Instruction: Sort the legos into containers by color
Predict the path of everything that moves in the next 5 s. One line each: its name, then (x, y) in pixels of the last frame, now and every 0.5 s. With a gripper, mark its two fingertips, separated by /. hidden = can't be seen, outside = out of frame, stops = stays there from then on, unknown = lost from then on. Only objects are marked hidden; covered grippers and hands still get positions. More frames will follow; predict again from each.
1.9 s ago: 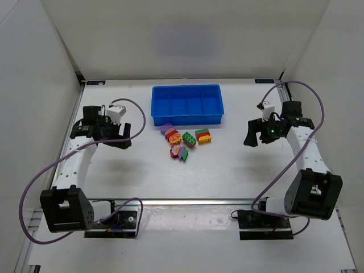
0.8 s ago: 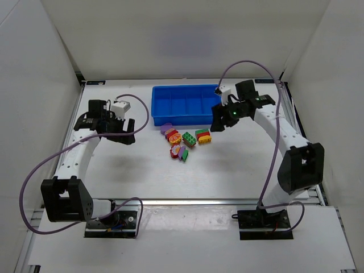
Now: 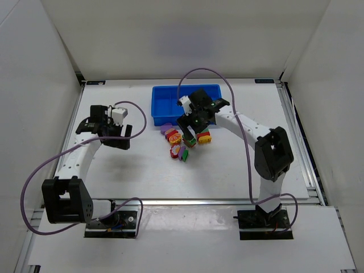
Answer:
green flat lego plate: (189, 138) (189, 138) (188, 138) (193, 129) (192, 105) (172, 118) (167, 114) (165, 111) (164, 110) (164, 110) (176, 103)
long green lego brick: (189, 140) (189, 140) (189, 140) (192, 131) (189, 107) (169, 120) (165, 116) (163, 113) (162, 112) (162, 111) (174, 104)
red curved lego brick: (189, 142) (189, 142) (189, 142) (191, 133) (187, 109) (168, 122) (163, 118) (161, 115) (160, 114) (160, 114) (159, 118)
small green square lego brick: hidden hidden hidden hidden (184, 111) (164, 126) (160, 121) (157, 118) (157, 117) (157, 117) (156, 121)
robot's left gripper: (112, 142)/(129, 146) (111, 142)/(128, 146) (111, 141)/(128, 145) (119, 144)/(135, 148) (143, 135)/(147, 134) (145, 123)/(147, 123) (150, 120)/(153, 120) (152, 112)/(154, 112) (155, 115)/(156, 115) (157, 118)/(157, 118) (156, 125)/(157, 124)
robot's right gripper: (186, 139)/(198, 128) (185, 142)/(196, 133) (187, 143)/(194, 137) (188, 138)/(192, 136) (190, 108)/(191, 108) (172, 119)/(172, 121) (166, 113)/(165, 115) (165, 113)/(165, 114) (164, 111)/(164, 113) (164, 111)/(164, 112) (173, 105)/(173, 106)

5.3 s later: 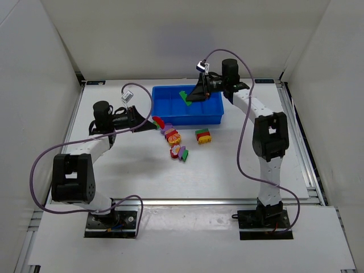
green flat lego plate: (187, 97) (193, 129) (201, 146) (202, 153) (203, 157) stops
long green lego brick: (184, 98) (192, 130) (200, 147) (201, 154) (203, 159) stops
red curved lego brick: (159, 122) (154, 122) (154, 124) (154, 126) (154, 128) (159, 131) (163, 133) (164, 133) (165, 134) (184, 124) (211, 110)
small green square lego brick: (155, 125) (151, 125) (151, 127) (151, 129) (152, 130) (156, 134) (160, 135) (161, 135) (161, 136) (162, 130) (164, 121)
robot's left gripper: (156, 127)/(157, 126) (151, 126)/(152, 127) (151, 127)/(152, 128) (150, 130)/(152, 131) (150, 131)/(152, 132) (156, 134)/(158, 135) (161, 135)/(161, 137) (162, 135)/(162, 137) (162, 135)/(162, 138) (161, 146)/(161, 148) (163, 121)/(165, 123)
robot's right gripper: (185, 99)/(185, 101) (193, 136)/(194, 135) (200, 148)/(202, 145) (201, 156)/(204, 153) (199, 155)/(206, 149) (181, 123)/(182, 119) (173, 128)/(171, 127) (166, 134)/(165, 133) (164, 133)/(163, 132) (184, 116)/(184, 116) (210, 111)/(212, 109)

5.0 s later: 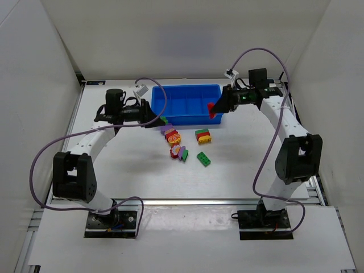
red curved lego brick: (212, 110) (199, 106) (196, 105) (199, 108) stops
small green square lego brick: (164, 121) (157, 117) (152, 115) (167, 107) hidden hidden hidden (207, 103) stops
robot's left gripper: (163, 121)/(165, 123) (152, 116)/(155, 117) (150, 116)/(153, 118) (161, 111)/(165, 113) (189, 94)/(193, 96) (204, 92)/(208, 94) (204, 90)/(212, 95) (199, 76)/(210, 81) (116, 63)/(134, 63) (105, 96)/(122, 95) (106, 99)/(123, 98)
robot's right gripper: (210, 110)/(212, 109) (194, 104)/(197, 102) (191, 102)/(197, 100) (193, 96)/(205, 91) (259, 83)/(276, 83) (257, 100)/(272, 101) (255, 102)/(270, 103) (230, 121)/(242, 118) (202, 147)/(213, 141) (201, 157)/(211, 151) (202, 163)/(212, 156)

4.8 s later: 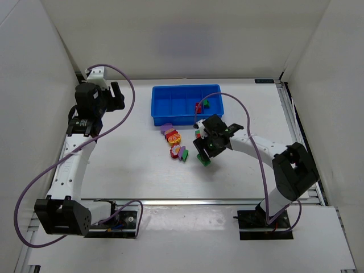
green flat lego plate: (204, 158) (204, 158) (204, 158) (200, 154) (192, 142) (182, 126) (175, 124) (172, 123) (172, 123) (176, 118) (186, 107)
long green lego brick: (204, 160) (204, 160) (204, 160) (200, 156) (191, 143) (181, 127) (173, 125) (170, 124) (170, 124) (170, 126) (172, 128)
robot's left gripper: (106, 97)/(123, 96) (106, 101)/(123, 100) (107, 102)/(123, 101) (113, 106)/(129, 105) (151, 120)/(155, 124) (160, 122)/(161, 125) (164, 117)/(165, 121) (168, 120)/(168, 124) (168, 120)/(168, 123) (168, 121)/(168, 122) (168, 125)/(169, 126)
robot's right gripper: (202, 160)/(212, 153) (200, 163)/(210, 156) (200, 162)/(207, 157) (200, 159)/(204, 156) (186, 126)/(188, 124) (181, 126)/(180, 125) (173, 126)/(172, 126) (171, 125)/(170, 124) (169, 125)/(168, 125) (170, 123)/(169, 123) (189, 103)/(189, 103)

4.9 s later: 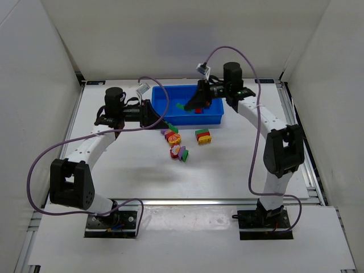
green flat lego plate: (184, 107) (192, 104) (202, 106) (210, 109) (210, 111) (210, 111) (210, 111) (210, 111) (210, 111) hidden hidden
long green lego brick: (172, 127) (170, 126) (164, 114) (160, 101) (186, 93) (203, 91) (209, 98) (213, 105) (214, 108) hidden hidden
robot's left gripper: (169, 124)/(169, 126) (166, 124)/(168, 126) (156, 107)/(160, 110) (154, 99)/(159, 101) (178, 83)/(182, 84) (201, 89)/(205, 91) (205, 97)/(209, 98) (203, 95)/(212, 99) (159, 51)/(172, 56) (119, 82)/(136, 85) (117, 90)/(134, 91)
robot's right gripper: (183, 108)/(183, 108) (193, 103)/(196, 102) (211, 98)/(215, 97) (207, 102)/(218, 100) (230, 90)/(245, 84) (247, 111)/(263, 106) (244, 114)/(259, 110) (238, 115)/(253, 110) (206, 147)/(214, 133) (194, 156)/(204, 144) (201, 141)/(216, 132)

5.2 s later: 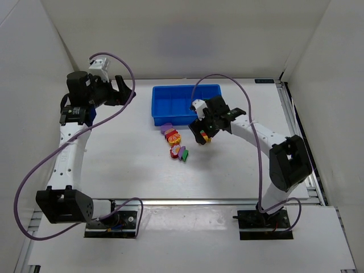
green, red and yellow lego stack: (203, 136) (203, 136) (203, 136) (203, 136) (203, 136) (202, 130) (197, 115) (191, 116) (187, 123) (186, 122) (184, 123)
robot's left gripper: (118, 91)/(135, 92) (119, 93)/(135, 94) (119, 94)/(136, 95) (120, 96)/(136, 97) (121, 98)/(137, 99) (124, 101)/(139, 103) (151, 125)/(161, 141) (169, 136)/(168, 156) (189, 132)/(187, 148) (193, 128)/(192, 142) (190, 126)/(188, 140)
robot's right gripper: (197, 140)/(209, 129) (198, 133)/(212, 126) (194, 138)/(210, 132) (196, 137)/(213, 132) (194, 137)/(210, 133) (196, 135)/(208, 132) (187, 101)/(199, 101) (181, 121)/(193, 122) (179, 121)/(190, 123) (176, 124)/(189, 125) (176, 123)/(188, 124)

